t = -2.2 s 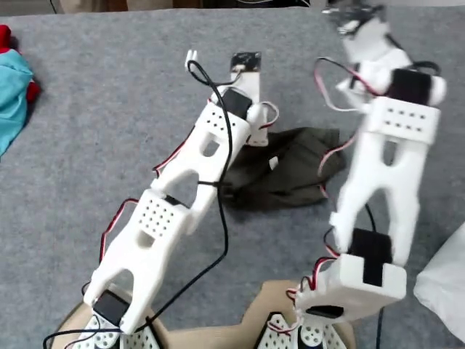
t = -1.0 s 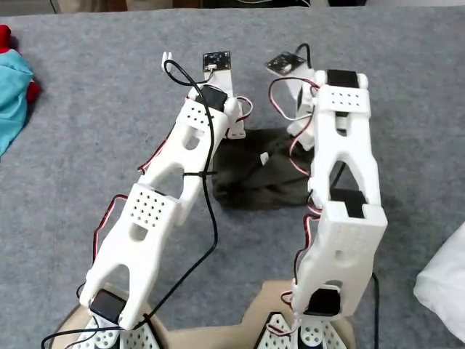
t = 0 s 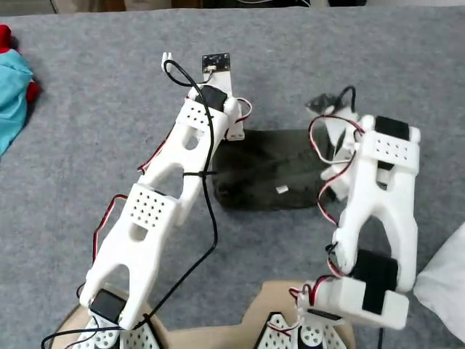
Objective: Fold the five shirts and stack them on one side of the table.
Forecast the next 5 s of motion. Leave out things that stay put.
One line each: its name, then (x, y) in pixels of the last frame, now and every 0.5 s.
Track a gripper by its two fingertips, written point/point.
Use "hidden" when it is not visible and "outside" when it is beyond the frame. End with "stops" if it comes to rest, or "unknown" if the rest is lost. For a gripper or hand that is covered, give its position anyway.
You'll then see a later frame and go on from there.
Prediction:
dark olive shirt: (275, 171) (275, 175) (276, 180) (276, 183) (276, 183) (276, 183) (276, 183) (276, 177) stops
left gripper: (222, 161)/(228, 163) (225, 163)/(230, 165) (227, 166)/(233, 167) (229, 168)/(234, 169) (227, 170)/(233, 171) (227, 171)/(232, 172) (227, 171)/(232, 172) (227, 172)/(232, 173) (226, 173)/(232, 174) (222, 170)/(228, 172) (219, 167)/(225, 169)
right gripper: (328, 203)/(333, 200) (326, 211)/(332, 208) (324, 219)/(330, 216) (325, 219)/(332, 215) (336, 186)/(348, 176) (334, 171)/(348, 162) (315, 172)/(322, 167) (318, 156)/(323, 153) (316, 157)/(322, 154) (314, 176)/(320, 173) (311, 195)/(318, 191)

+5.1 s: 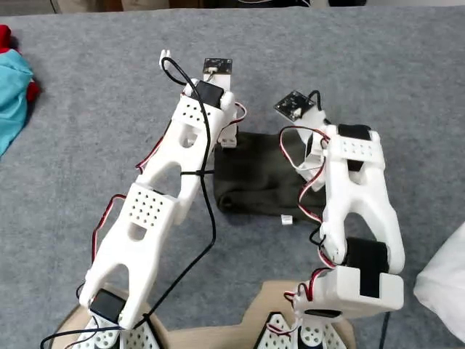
left gripper: (218, 167)/(224, 168) (217, 166)/(223, 168) (217, 166)/(222, 167) (214, 164)/(222, 165) (214, 159)/(225, 160) (213, 142)/(230, 144) (222, 153)/(240, 156) (220, 154)/(238, 156) (211, 148)/(226, 151) (209, 147)/(224, 150) (201, 141)/(217, 144)
right gripper: (311, 199)/(318, 195) (318, 204)/(324, 200) (324, 209)/(331, 205) (324, 217)/(331, 213) (328, 217)/(337, 211) (339, 194)/(352, 185) (336, 174)/(350, 166) (333, 161)/(347, 155) (323, 161)/(336, 157) (319, 167)/(334, 166) (320, 191)/(336, 190)

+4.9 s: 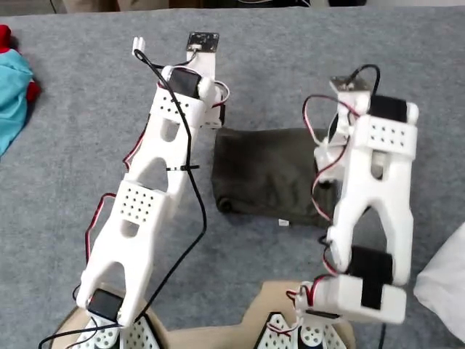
dark olive shirt: (275, 174) (275, 174) (275, 174) (274, 174) (274, 171) (274, 170) (282, 164) (340, 181) (427, 216) (461, 248) (464, 265)
left gripper: (202, 142)/(219, 145) (195, 137)/(211, 140) (178, 141)/(197, 142) (174, 142)/(194, 145) (172, 141)/(192, 144) (172, 141)/(192, 144) (167, 139)/(187, 142) stops
right gripper: (320, 185)/(336, 184) (320, 214)/(339, 214) (314, 225)/(332, 236) (301, 214)/(318, 226) (306, 198)/(318, 208) (308, 197)/(315, 203) (324, 181)/(329, 186) outside outside outside outside

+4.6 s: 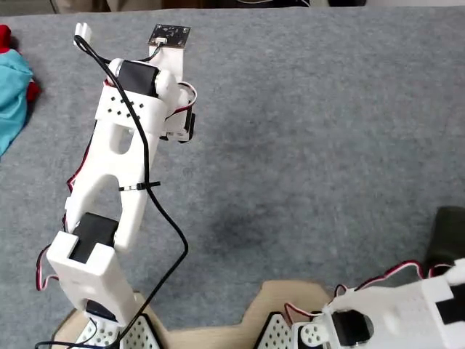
dark olive shirt: (464, 254) (464, 268) stops
left gripper: (163, 138)/(183, 141) (163, 138)/(183, 141) (163, 138)/(183, 141) (161, 138)/(181, 141) (39, 132)/(57, 123) outside outside outside outside outside (28, 159)/(33, 155)
right gripper: outside outside outside outside (416, 183)/(433, 200) (339, 168)/(360, 175) (316, 177)/(339, 182) (308, 189)/(333, 194) (310, 183)/(332, 187) (311, 176)/(332, 180) (311, 177)/(332, 182)

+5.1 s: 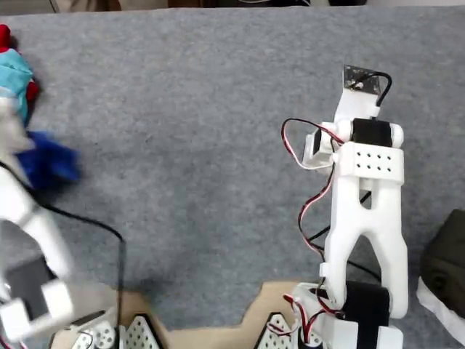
royal blue shirt: (35, 164) (74, 183) (113, 202) (136, 214) (136, 214) (143, 209) (171, 193) (231, 172) stops
left gripper: (28, 159)/(33, 155) (38, 174)/(56, 161) (49, 189)/(80, 168) (47, 207)/(86, 179) (36, 221)/(76, 192) (39, 218)/(71, 197) (50, 207)/(63, 200) (76, 199)/(90, 194) (74, 203)/(89, 197) (72, 207)/(87, 200) (62, 228)/(73, 220)
right gripper: (311, 177)/(332, 182) (280, 190)/(300, 189) (249, 202)/(269, 197) (206, 222)/(225, 212) (166, 240)/(183, 230) (174, 223)/(186, 217) (215, 189)/(220, 186) (277, 172)/(284, 170) (265, 187)/(278, 183) (254, 201)/(271, 195) (241, 220)/(259, 211)

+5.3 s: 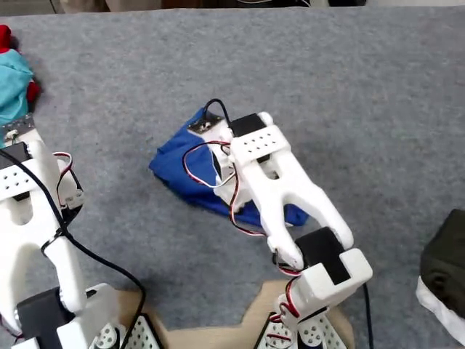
royal blue shirt: (232, 172) (232, 172) (232, 170) (232, 162) (240, 148) (244, 160) (256, 191) (262, 206) (266, 210) stops
left gripper: (62, 228)/(73, 220) (62, 228)/(72, 220) (62, 228)/(72, 220) (64, 225)/(75, 217) (90, 201)/(107, 196) (120, 174)/(139, 171) (151, 186)/(171, 188) (179, 187)/(199, 190) (205, 182)/(225, 184) (225, 174)/(254, 172) (218, 171)/(225, 172)
right gripper: (237, 213)/(255, 204) (235, 214)/(243, 211) (246, 199)/(253, 196) (261, 169)/(267, 167) (297, 128)/(303, 126) (304, 123)/(308, 118) (319, 182)/(325, 179) (337, 214)/(343, 212) (355, 228)/(362, 226) (366, 237)/(373, 235) (366, 237)/(373, 235)

